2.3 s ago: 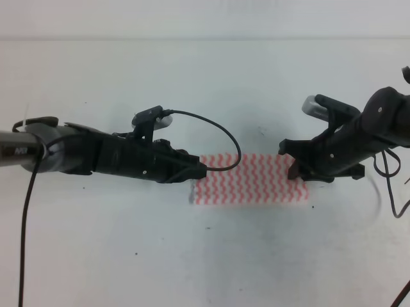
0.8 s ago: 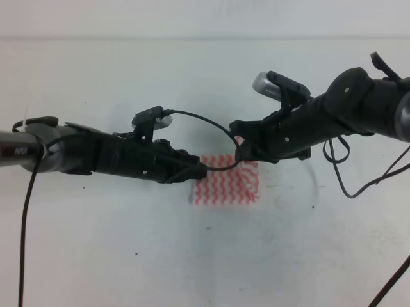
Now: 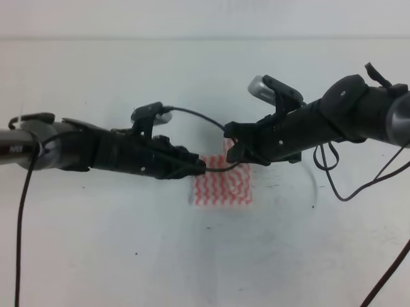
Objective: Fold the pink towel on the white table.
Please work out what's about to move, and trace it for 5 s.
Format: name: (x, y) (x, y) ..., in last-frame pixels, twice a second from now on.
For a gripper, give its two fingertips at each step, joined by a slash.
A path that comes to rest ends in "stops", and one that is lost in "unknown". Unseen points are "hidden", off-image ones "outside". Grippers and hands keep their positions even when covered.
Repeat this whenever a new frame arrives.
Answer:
robot's left gripper: (210, 176)/(210, 176) (203, 174)/(203, 174) (203, 184)/(203, 184) (203, 184)/(203, 184) (203, 184)/(203, 184) (203, 184)/(203, 184) (201, 179)/(202, 179) (200, 170)/(200, 170) (200, 162)/(200, 162) (201, 153)/(201, 153) (220, 166)/(220, 166)
robot's right gripper: (230, 156)/(230, 156) (230, 157)/(230, 157) (227, 155)/(227, 155) (216, 154)/(216, 154) (213, 163)/(213, 163) (207, 164)/(207, 164) (206, 163)/(206, 164) (201, 165)/(215, 171) (217, 177)/(233, 182) (235, 193)/(243, 195) (230, 191)/(232, 192)

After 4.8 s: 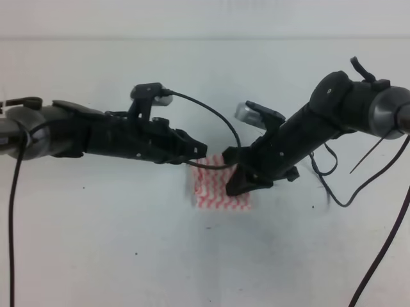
robot's left gripper: (212, 158)/(212, 158) (218, 183)/(218, 183) (206, 192)/(206, 192) (205, 204)/(205, 204) (205, 170)/(205, 170) (202, 171)/(202, 171) (205, 167)/(205, 167) (221, 172)/(221, 172) (243, 195)/(243, 195) (240, 197)/(240, 197) (231, 197)/(231, 197)
robot's right gripper: (233, 192)/(237, 193) (230, 193)/(231, 193) (231, 193)/(232, 193) (232, 193)/(232, 193) (229, 181)/(229, 181) (233, 162)/(233, 162) (247, 156)/(247, 156) (252, 135)/(252, 135) (253, 131)/(253, 131) (256, 132)/(256, 132) (259, 129)/(259, 129)

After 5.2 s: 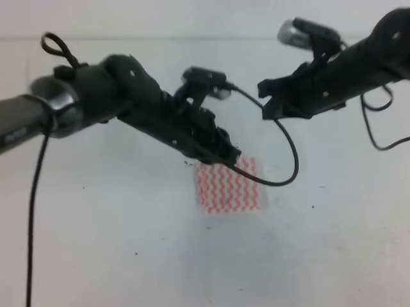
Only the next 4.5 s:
robot's left gripper: (233, 175)/(233, 175) (191, 116)/(191, 116) (64, 139)/(65, 139) (29, 226)/(29, 226) (31, 259)/(32, 259) stops
robot's right gripper: (265, 116)/(265, 116) (313, 84)/(313, 84) (401, 125)/(401, 125) outside outside outside outside outside outside outside

